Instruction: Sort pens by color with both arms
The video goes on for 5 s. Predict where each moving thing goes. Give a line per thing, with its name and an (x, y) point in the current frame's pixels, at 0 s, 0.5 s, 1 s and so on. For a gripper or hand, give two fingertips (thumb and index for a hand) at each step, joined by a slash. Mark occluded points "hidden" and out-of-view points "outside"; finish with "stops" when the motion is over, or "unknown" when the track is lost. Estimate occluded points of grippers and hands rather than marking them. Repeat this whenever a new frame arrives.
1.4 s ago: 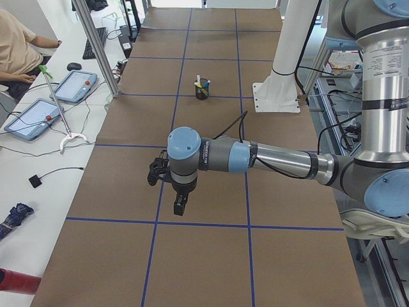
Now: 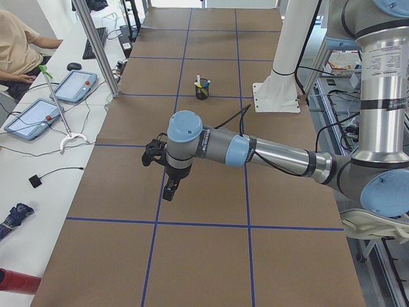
hand on the left: (35, 77)/(33, 82) (35, 77)/(33, 82) (35, 77)/(33, 82) (35, 77)/(33, 82) (35, 77)/(33, 82) (35, 77)/(33, 82) (45, 62)/(46, 66) (54, 50)/(56, 52) stops
robot's left gripper: (163, 193)/(175, 173) (149, 180)/(164, 162) (150, 173)/(164, 155) stops
robot's right gripper: (199, 2)/outside (196, 1)/outside (194, 5)/(192, 2) (190, 25)/(191, 21) (195, 46)/(197, 38) (200, 67)/(203, 58) (206, 83)/(208, 74) (208, 86)/(208, 82) stops

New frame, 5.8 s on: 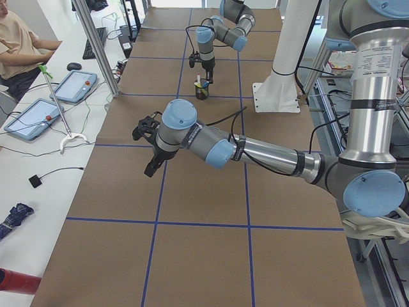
blue marker: (203, 89) (203, 89) (203, 89) (203, 89) (203, 89) (202, 89) (202, 88) (202, 87) (198, 71) (189, 62) (177, 64)
hand on the left: (50, 54)/(52, 58) (50, 53)/(52, 57) (50, 53)/(52, 56) (47, 51)/(50, 55) (37, 49)/(40, 53) (28, 54)/(30, 58) (19, 67)/(22, 72) (11, 81)/(14, 85) stops
hand on the right: (60, 42)/(63, 44) (59, 43)/(62, 45) (58, 44)/(61, 46) (56, 45)/(58, 48) (45, 45)/(44, 50) (40, 46)/(38, 52) (40, 48)/(39, 54) stops
robot's right gripper: (212, 84)/(212, 84) (210, 86)/(211, 81) (207, 85)/(209, 78) (209, 86)/(209, 80) (210, 86)/(210, 81) (209, 86)/(210, 82) (209, 85)/(210, 83) (209, 81)/(210, 79) (209, 66)/(209, 64) (199, 55)/(200, 53) (187, 56)/(187, 54)

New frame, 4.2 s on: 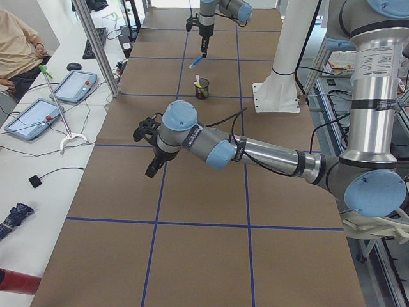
blue marker: (196, 61) (184, 63) (172, 64) (165, 66) (164, 68) (165, 71) (165, 74) (165, 75) (165, 75) hidden (165, 75)
robot's left gripper: (152, 174)/(166, 156) (152, 175)/(166, 157) (154, 175)/(167, 157) (154, 174)/(168, 157) (154, 173)/(168, 156) (153, 173)/(167, 156) (153, 172)/(167, 155) (151, 170)/(165, 153) (147, 146)/(159, 129) (149, 120)/(158, 105) (161, 101)/(165, 87)
robot's right gripper: (206, 59)/(206, 58) (194, 53)/(195, 51) (181, 60)/(182, 58) (173, 68)/(173, 66) (173, 69)/(173, 67) (171, 72)/(172, 70) (171, 73)/(172, 71) (168, 72)/(170, 65) (163, 61)/(166, 56) (164, 48)/(166, 42) (168, 43)/(170, 37)

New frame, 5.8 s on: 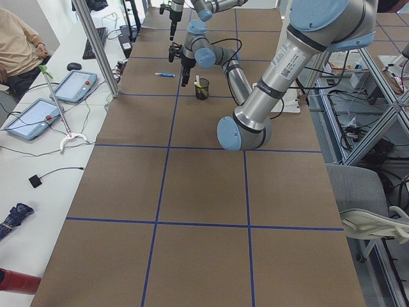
white marker with red cap: (199, 86) (199, 86) (199, 86) (199, 86) (199, 86) (199, 86) (199, 85) (199, 84) (200, 78) (199, 71) (189, 63)
hand on the left: (6, 74)/(4, 81) (17, 66)/(17, 72) (29, 57)/(30, 63) (35, 53)/(37, 58) (35, 53)/(38, 58) (36, 54)/(38, 58) (36, 54)/(38, 58) (36, 54)/(38, 58) (35, 52)/(38, 56) stops
robot's left gripper: (183, 86)/(184, 74) (194, 78)/(193, 68) (194, 76)/(192, 68) (196, 79)/(194, 74) (197, 79)/(195, 76) (198, 80)/(197, 76) (198, 78)/(197, 77) (199, 77)/(198, 75) (200, 72)/(199, 71) (201, 62)/(201, 61) (196, 53)/(196, 51)

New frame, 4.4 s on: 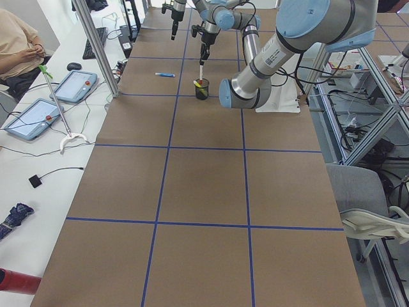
white marker with red cap: (201, 74) (192, 65) (182, 57) (172, 55) (160, 60) (156, 65) (154, 69) (154, 73) (156, 75) (158, 78) (160, 81)
robot's left gripper: (201, 66)/(201, 64) (198, 55)/(198, 53) (187, 48)/(187, 46) (174, 52)/(174, 49) (161, 57)/(162, 55) (155, 64)/(156, 62) (156, 69)/(157, 68) (157, 68)/(158, 66) stops

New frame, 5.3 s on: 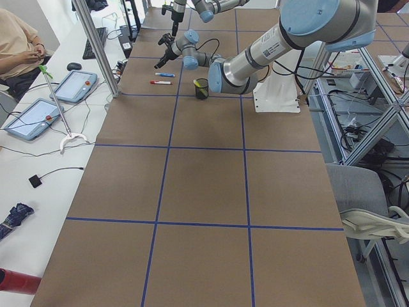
hand on the left: (37, 52)/(40, 56) (35, 51)/(39, 55) (34, 49)/(37, 54) (33, 47)/(37, 53) (33, 45)/(37, 51) (33, 45)/(36, 51) (37, 48)/(40, 53) (39, 50)/(42, 54) (38, 51)/(41, 55) stops
robot's left gripper: (156, 68)/(161, 62) (153, 64)/(160, 58) (152, 70)/(161, 64) (141, 83)/(153, 76) (135, 91)/(148, 83) (135, 94)/(149, 86) (136, 97)/(149, 88) stops
robot's right gripper: (173, 42)/(174, 36) (173, 42)/(173, 37) (174, 46)/(175, 41) (173, 54)/(177, 50) (181, 62)/(180, 59) (187, 67)/(182, 65) (193, 75)/(186, 73) (196, 79)/(189, 78) (196, 82)/(191, 81) stops

